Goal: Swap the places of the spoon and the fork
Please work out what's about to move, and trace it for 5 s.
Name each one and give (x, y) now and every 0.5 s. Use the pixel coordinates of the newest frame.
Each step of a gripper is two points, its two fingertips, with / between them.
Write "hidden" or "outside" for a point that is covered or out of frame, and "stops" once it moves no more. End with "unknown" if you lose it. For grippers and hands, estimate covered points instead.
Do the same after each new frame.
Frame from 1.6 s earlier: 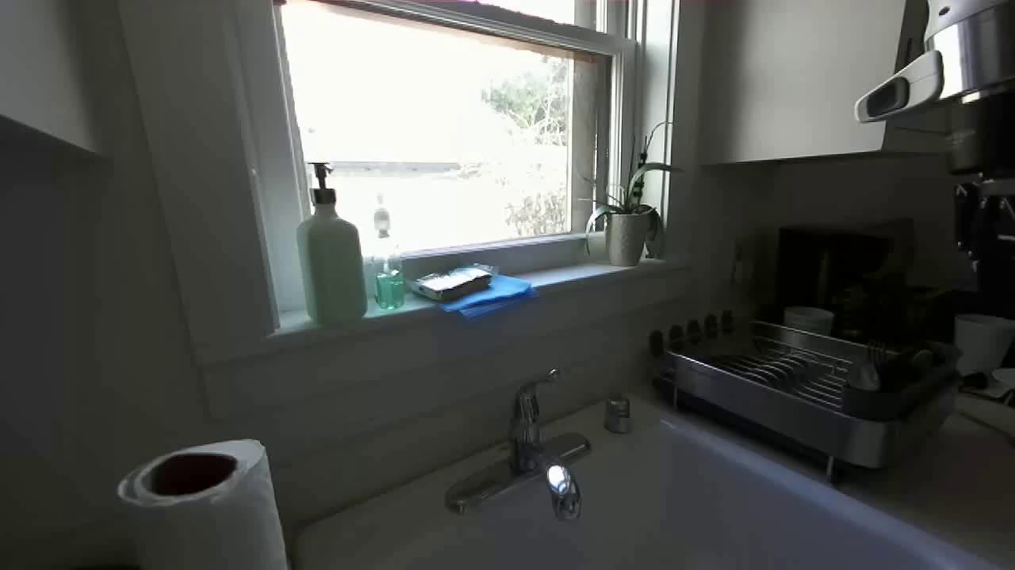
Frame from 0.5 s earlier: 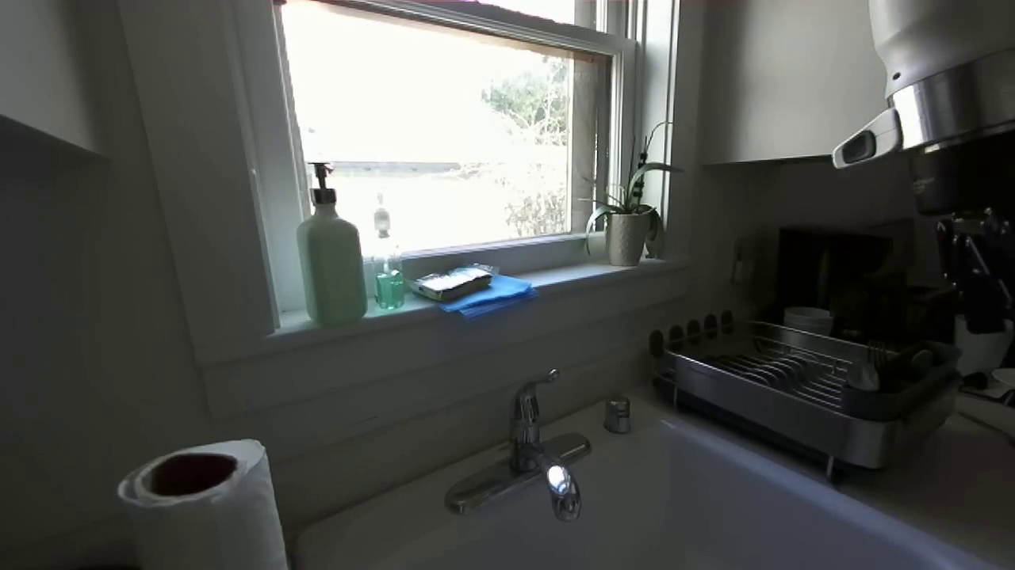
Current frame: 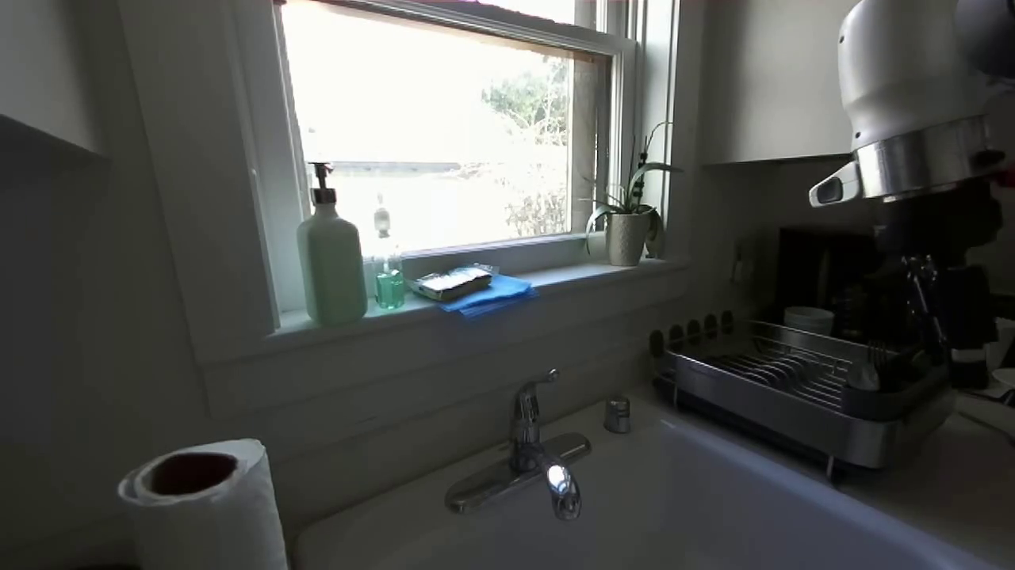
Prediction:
metal spoon: (864, 399) (864, 399) (864, 399) (864, 399) (864, 399) (863, 399) (863, 391) (872, 351) (883, 307) (894, 263) (905, 280)
black robot gripper: (971, 386)/(961, 356) (954, 392)/(944, 363) (937, 397)/(928, 369) (892, 391)/(889, 367) (869, 400)/(869, 376) (872, 393)/(870, 383) (876, 376)/(875, 369) (888, 334)/(885, 328) (901, 288)/(896, 282) (914, 242)/(906, 236) (923, 260)/(916, 254)

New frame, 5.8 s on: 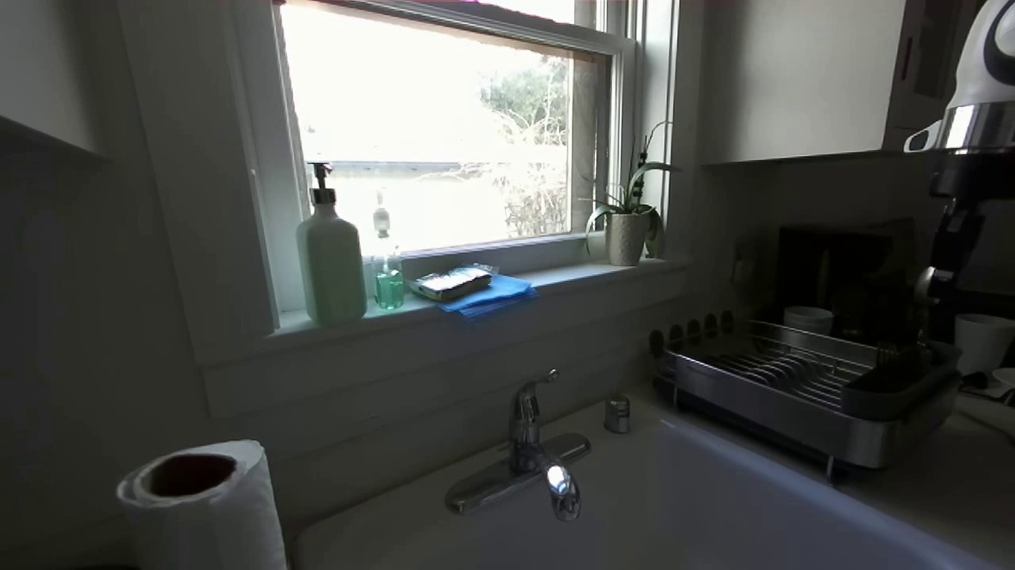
metal spoon: (923, 314) (905, 328) (896, 358) (888, 377) (885, 383) (885, 383) (885, 383) (885, 383) (885, 383) (886, 378) (887, 370)
metal fork: (882, 378) (882, 378) (882, 378) (882, 378) (882, 378) (882, 378) (882, 378) (882, 378) (882, 374) (889, 353) (899, 327)
black robot gripper: (937, 296)/(931, 291) (918, 312)/(911, 308) (910, 344)/(904, 339) (897, 335)/(904, 329) (890, 336)/(900, 328) (886, 340)/(895, 331) (884, 344)/(891, 333) (885, 346)/(889, 336) (887, 340)/(887, 333) (897, 317)/(894, 313) (911, 291)/(907, 286)

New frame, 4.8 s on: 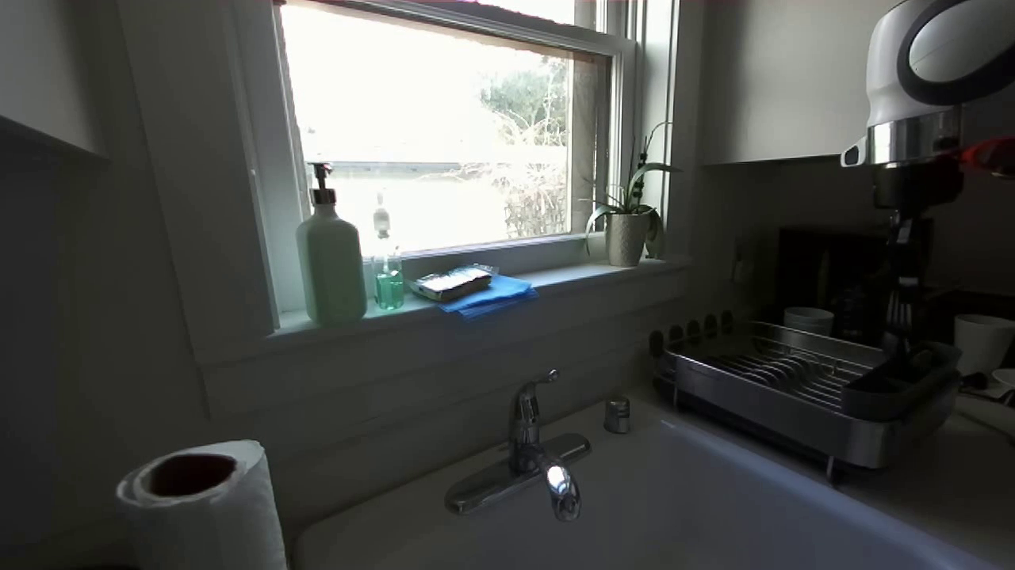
metal fork: (896, 337) (903, 312) (901, 290) (889, 285) (886, 293) (891, 314) (883, 344) (869, 373) (867, 395) (868, 404) (868, 404)
black robot gripper: (906, 302)/(902, 298) (919, 273)/(913, 268) (920, 250)/(912, 247) (909, 244)/(903, 241) (909, 253)/(902, 250) (910, 274)/(903, 270) (895, 306)/(890, 302) (877, 334)/(875, 326) (880, 338)/(879, 324) (904, 307)/(902, 295) (944, 268)/(949, 264)

